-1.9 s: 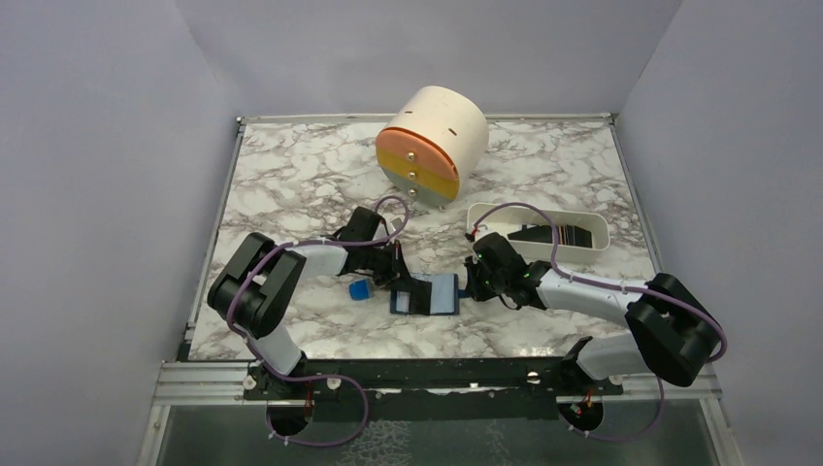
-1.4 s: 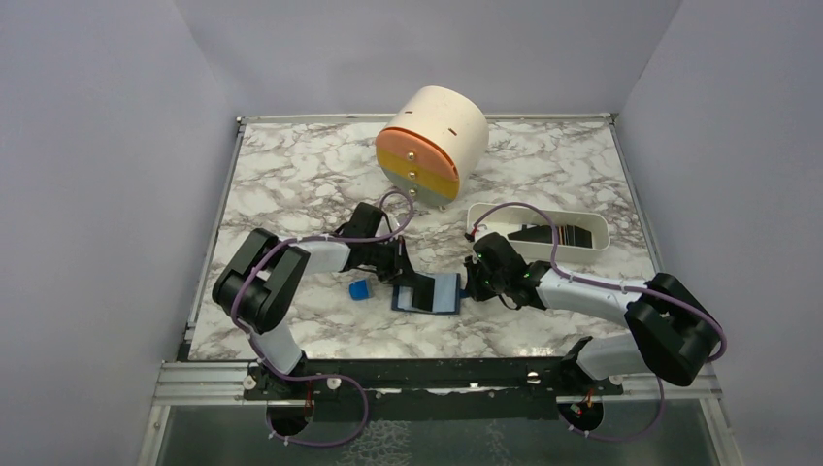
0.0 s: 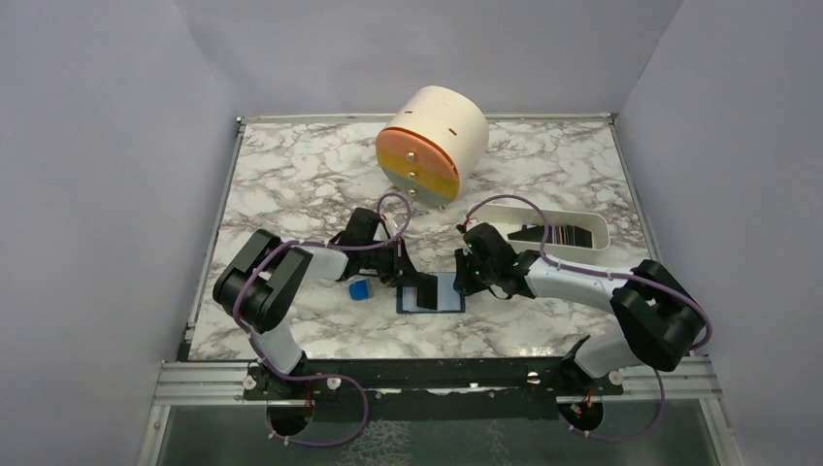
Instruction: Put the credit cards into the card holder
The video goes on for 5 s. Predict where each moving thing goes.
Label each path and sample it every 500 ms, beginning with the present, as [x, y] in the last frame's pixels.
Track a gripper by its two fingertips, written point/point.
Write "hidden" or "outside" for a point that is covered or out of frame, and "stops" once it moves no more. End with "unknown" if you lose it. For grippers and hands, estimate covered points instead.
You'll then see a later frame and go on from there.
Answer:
black credit card: [427, 292] [427, 292] [428, 291] [428, 291] [430, 292] [431, 292] [433, 293] [435, 293] [442, 293] stops
robot's left gripper: [424, 282]/[424, 282] [426, 282]/[426, 282] [424, 283]/[424, 283] [424, 282]/[424, 282] [427, 284]/[432, 282] [418, 276]/[432, 271] [414, 283]/[430, 278] [424, 287]/[439, 283] [434, 290]/[450, 285] [431, 291]/[449, 287] [404, 277]/[430, 272]
robot's right gripper: [455, 286]/[458, 285] [453, 284]/[456, 283] [454, 284]/[457, 283] [455, 285]/[457, 284] [458, 287]/[462, 286] [465, 285]/[473, 284] [466, 288]/[477, 286] [468, 289]/[471, 288] stops

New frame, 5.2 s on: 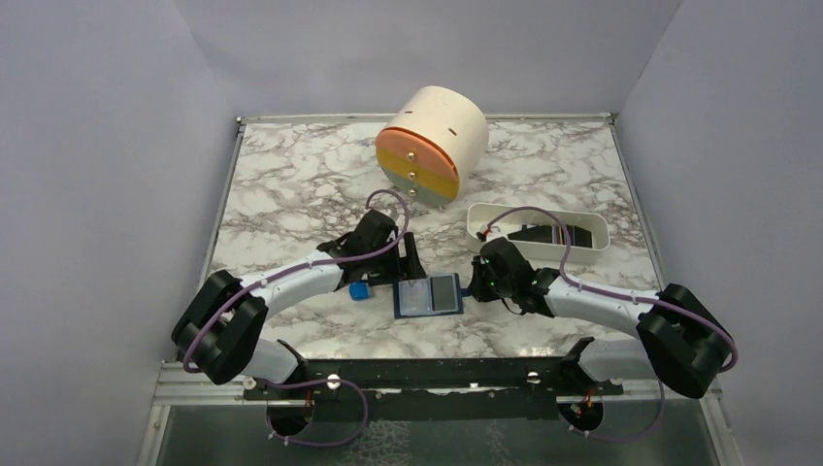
dark blue card holder: [428, 296] [432, 297] [437, 300] [441, 307] stops
robot's left gripper: [397, 279]/[424, 275] [393, 284]/[421, 279] [408, 286]/[428, 279] [431, 291]/[444, 285] [438, 293]/[443, 292] stops
robot's right gripper: [469, 290]/[471, 289] [469, 290]/[471, 289] [466, 292]/[468, 292] [463, 293]/[464, 292] [459, 291]/[464, 289] [455, 293]/[465, 291] [455, 290]/[457, 289] [450, 296]/[451, 295] stops

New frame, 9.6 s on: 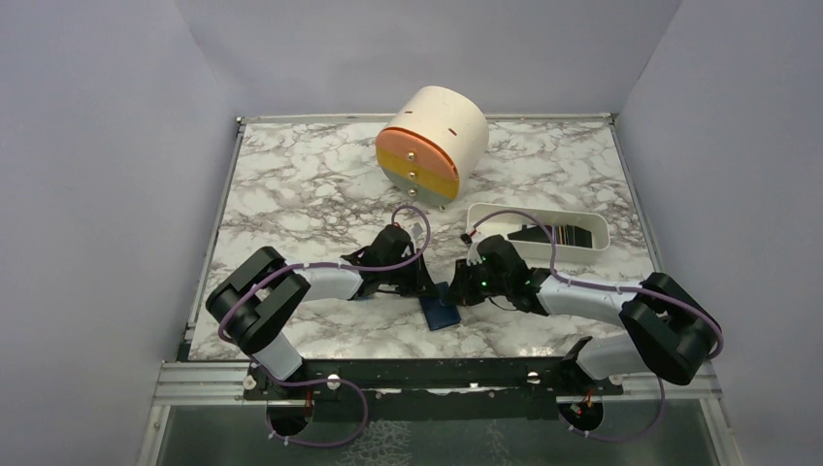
dark blue card holder: [440, 306] [440, 306] [440, 306] [438, 306] [434, 304] [426, 300] [419, 297] stops
robot's left gripper: [437, 292]/[438, 292] [438, 292]/[438, 292] [440, 292]/[441, 292] [440, 292]/[441, 292] [442, 290]/[442, 290] [439, 288]/[439, 288] [429, 285]/[429, 285] [419, 289]/[420, 289] stops
robot's right gripper: [443, 299]/[445, 298] [442, 298]/[443, 297] [446, 301]/[447, 301] [445, 303]/[447, 302] [442, 304]/[443, 303] [435, 302]/[437, 301] [428, 301]/[430, 300] stops

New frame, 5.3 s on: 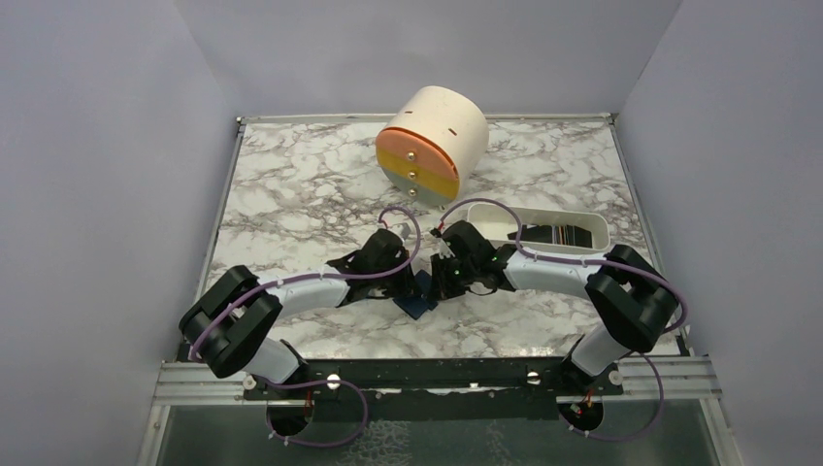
robot's left gripper: [419, 290]/[419, 290] [404, 287]/[407, 287] [402, 290]/[405, 290] [406, 296]/[410, 296] [411, 296]/[414, 295] [415, 294]/[417, 294] stops

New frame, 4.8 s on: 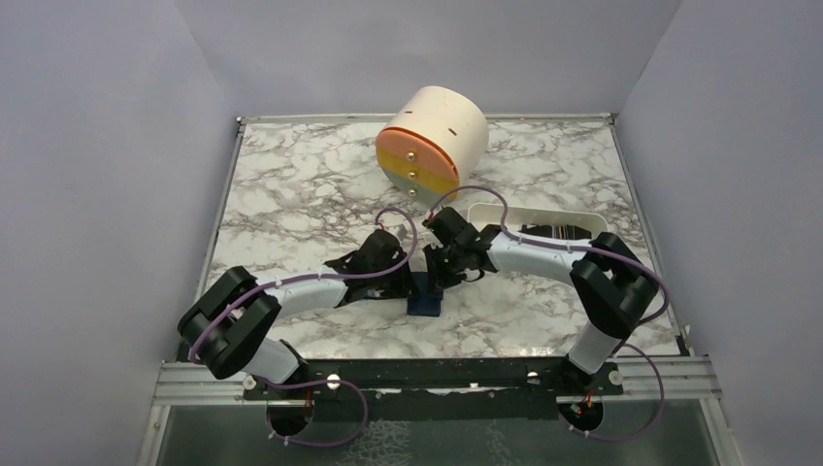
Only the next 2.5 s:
robot's left gripper: [418, 293]/[419, 293] [415, 293]/[419, 293] [391, 244]/[424, 242] [376, 232]/[410, 234] [370, 246]/[401, 251] [369, 244]/[400, 248]
robot's right gripper: [430, 294]/[433, 294] [429, 293]/[432, 293] [431, 266]/[444, 262] [456, 245]/[482, 238] [458, 254]/[486, 247] [458, 252]/[485, 245]

